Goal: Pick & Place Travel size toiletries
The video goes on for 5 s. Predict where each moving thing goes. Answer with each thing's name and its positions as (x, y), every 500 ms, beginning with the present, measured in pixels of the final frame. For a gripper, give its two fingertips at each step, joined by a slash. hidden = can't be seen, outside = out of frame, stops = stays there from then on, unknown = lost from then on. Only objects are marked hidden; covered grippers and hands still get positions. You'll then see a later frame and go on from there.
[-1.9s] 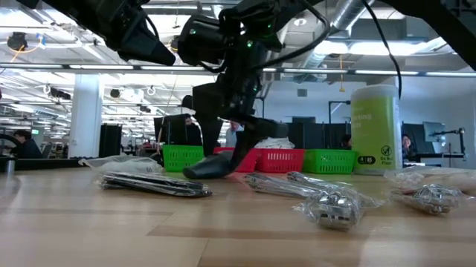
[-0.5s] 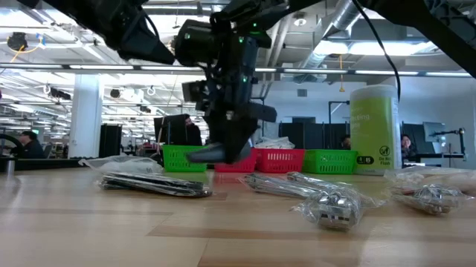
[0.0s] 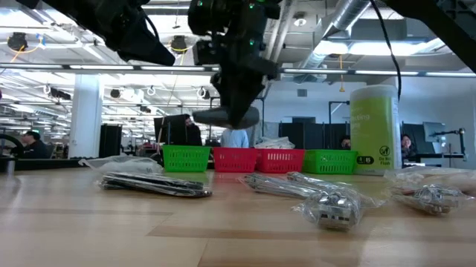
dark gray toiletry tube: (228, 116) (247, 94) (280, 91) (301, 110) (314, 129) (318, 136) hidden hidden hidden hidden hidden
robot's left gripper: (173, 63)/(174, 61) (171, 66)/(172, 64) (170, 67)/(170, 65) (170, 67)/(170, 65) (170, 68)/(170, 66) (169, 68)/(170, 66) (169, 68)/(170, 66) (169, 68)/(170, 66) (170, 67)/(170, 65) (170, 67)/(170, 65) (144, 97)/(143, 94)
robot's right gripper: (232, 125)/(225, 124) (247, 100)/(246, 103) (275, 94)/(277, 99) (302, 117)/(311, 118) (307, 139)/(318, 139) (310, 143)/(323, 141) (309, 142)/(321, 141) (306, 141)/(319, 140) (295, 134)/(307, 133) (264, 120)/(270, 123) (256, 108)/(259, 114)

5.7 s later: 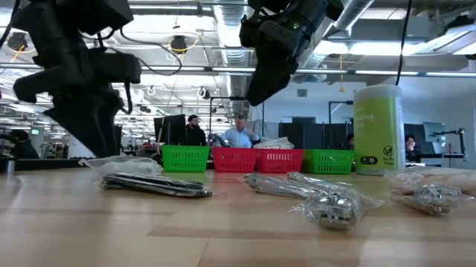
clear bag of cotton swabs: (125, 167) (130, 169) (129, 168) (147, 121) (171, 95) (196, 73) (199, 64) (202, 57) (204, 57) (206, 57) (220, 66)
robot's left gripper: (114, 152)/(105, 154) (106, 167)/(98, 175) (106, 165)/(106, 165) (137, 105)/(137, 105) (163, 77)/(163, 77) (183, 62)/(183, 62) (191, 47)/(191, 47) stops
robot's right gripper: (247, 99)/(250, 106) (240, 94)/(244, 102) (243, 104)/(246, 111) (234, 97)/(237, 103) (209, 64)/(213, 74) (208, 60)/(217, 63) (204, 66)/(213, 63) (205, 81)/(213, 72) (214, 75)/(218, 70) (215, 72)/(215, 72) (236, 60)/(236, 60)

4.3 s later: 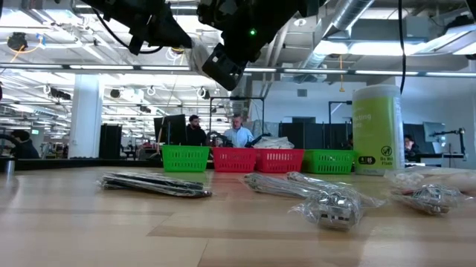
clear bag of cotton swabs: (204, 58) (210, 56) (236, 82) (263, 108) (276, 125) (280, 135) (279, 136) (278, 138) (278, 142) stops
robot's right gripper: (216, 73)/(217, 73) (223, 65)/(224, 65) (257, 70)/(257, 70) (282, 103)/(282, 103) (287, 128)/(287, 128) (293, 138)/(293, 138) (293, 138)/(294, 138) (291, 141)/(296, 138) (287, 142)/(297, 136) (289, 146)/(297, 142) (280, 139)/(287, 136)

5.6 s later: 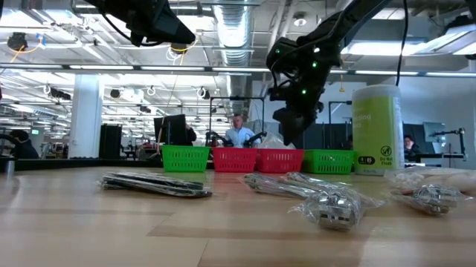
clear bag of cotton swabs: (434, 179) (434, 179) (434, 179) (434, 179) (435, 179) (436, 178) (423, 168) (360, 125) (325, 113) (308, 120) (291, 127)
robot's right gripper: (283, 144)/(291, 140) (326, 119)/(328, 118) (381, 122)/(382, 121) (394, 149)/(396, 148) (397, 170)/(400, 169) (402, 189)/(403, 187) (393, 172)/(393, 172) (351, 100)/(351, 100) (323, 78)/(323, 78) (306, 96)/(306, 96) (281, 113)/(281, 113)

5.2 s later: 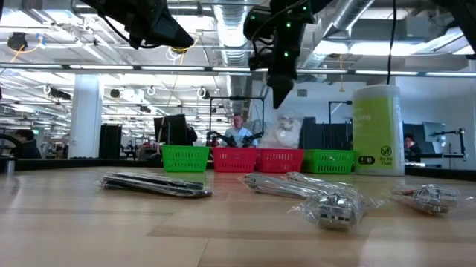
clear bag of cotton swabs: (284, 130) (283, 133) (282, 137) stops
robot's left gripper: (190, 44)/(192, 43) (189, 47)/(191, 45) (185, 59)/(186, 58) (185, 58)/(187, 57) (185, 58)/(187, 57) (185, 58)/(187, 57) (183, 61)/(183, 58) (144, 111)/(141, 110) (139, 126)/(136, 125) (140, 148)/(137, 147) (130, 149)/(126, 148)
robot's right gripper: (274, 109)/(274, 109) (279, 114)/(279, 114) (275, 138)/(275, 138) (276, 133)/(276, 133) (272, 135)/(275, 132) (266, 123)/(271, 122) (247, 87)/(247, 95) (200, 65)/(201, 78) (178, 104)/(184, 116) (170, 146)/(179, 156) (161, 159)/(172, 167)

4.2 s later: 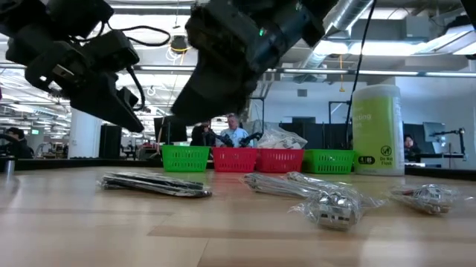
plastic-wrapped black comb: (155, 179) (155, 179) (155, 179) (155, 179) (165, 179) (170, 176) (178, 172) (187, 168) (198, 157) (213, 129) (225, 128)
plastic-wrapped black comb: (155, 183) (155, 183) (155, 183) (155, 183) (144, 184) (150, 183) (166, 183) (183, 182) (197, 181) stops
plastic-wrapped black comb: (154, 186) (154, 186) (154, 186) (154, 186) (128, 187) (108, 188) (112, 187) (122, 186) (129, 185) stops
plastic-wrapped black comb: (132, 183) (132, 183) (132, 183) (132, 183) (111, 183) (85, 182) (80, 182) stops
robot's left gripper: (141, 130)/(138, 129) (134, 150)/(130, 149) (131, 149)/(126, 147) (119, 148)/(114, 146) (122, 180)/(117, 179) (124, 183)/(120, 182) (137, 150)/(133, 148) (135, 122)/(131, 119) (135, 123)/(131, 119) (130, 139)/(127, 136) (134, 137)/(131, 134)
robot's right gripper: (174, 113)/(181, 125) (159, 150)/(170, 159) (160, 158)/(171, 166) (161, 160)/(174, 165) (148, 190)/(163, 191) (171, 204)/(178, 203) (167, 193)/(168, 193) (193, 161)/(193, 161) (198, 153)/(198, 153) (212, 122)/(212, 122) (229, 125)/(229, 125)

